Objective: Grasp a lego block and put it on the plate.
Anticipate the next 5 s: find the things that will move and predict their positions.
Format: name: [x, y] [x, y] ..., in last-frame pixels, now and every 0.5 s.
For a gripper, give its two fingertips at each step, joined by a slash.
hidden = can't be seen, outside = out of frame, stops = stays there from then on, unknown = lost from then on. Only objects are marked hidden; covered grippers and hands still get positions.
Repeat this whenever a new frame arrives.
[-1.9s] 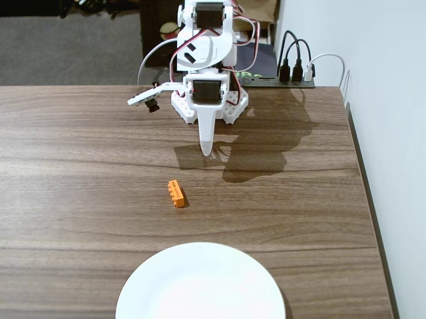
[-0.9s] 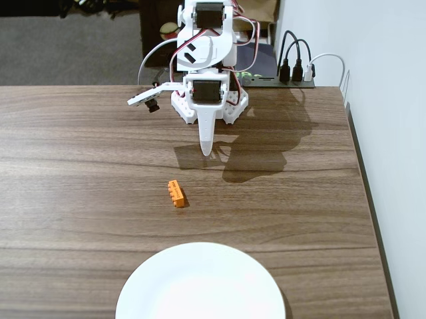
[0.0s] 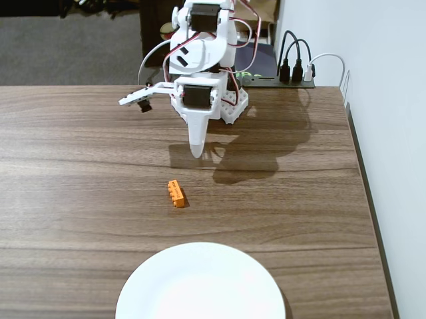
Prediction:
gripper: [197, 157]/[197, 157] [175, 153]/[175, 153] [146, 150]/[146, 150] [137, 164]/[137, 164] [149, 167]/[149, 167] [151, 167]/[152, 167] [150, 173]/[175, 174] [157, 187]/[181, 187] [158, 193]/[182, 193] [161, 199]/[169, 199] [163, 199]/[169, 199]

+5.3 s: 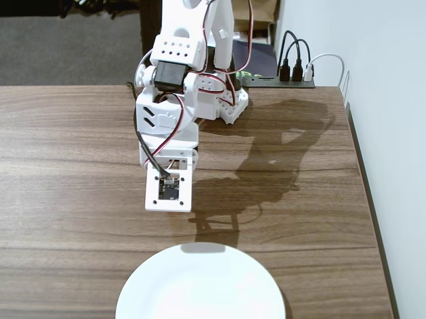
orange lego block: hidden [173, 213] [188, 240] [197, 264] [197, 278] [199, 282] stops
gripper: [165, 200]/[171, 201] [167, 217]/[174, 218] [195, 241]/[202, 242] [194, 272]/[200, 274] [192, 280]/[210, 287] [195, 237]/[213, 245] [203, 182]/[204, 182] [203, 159]/[203, 159] [202, 156]/[202, 156] [206, 156]/[206, 156] [206, 154]/[206, 154]

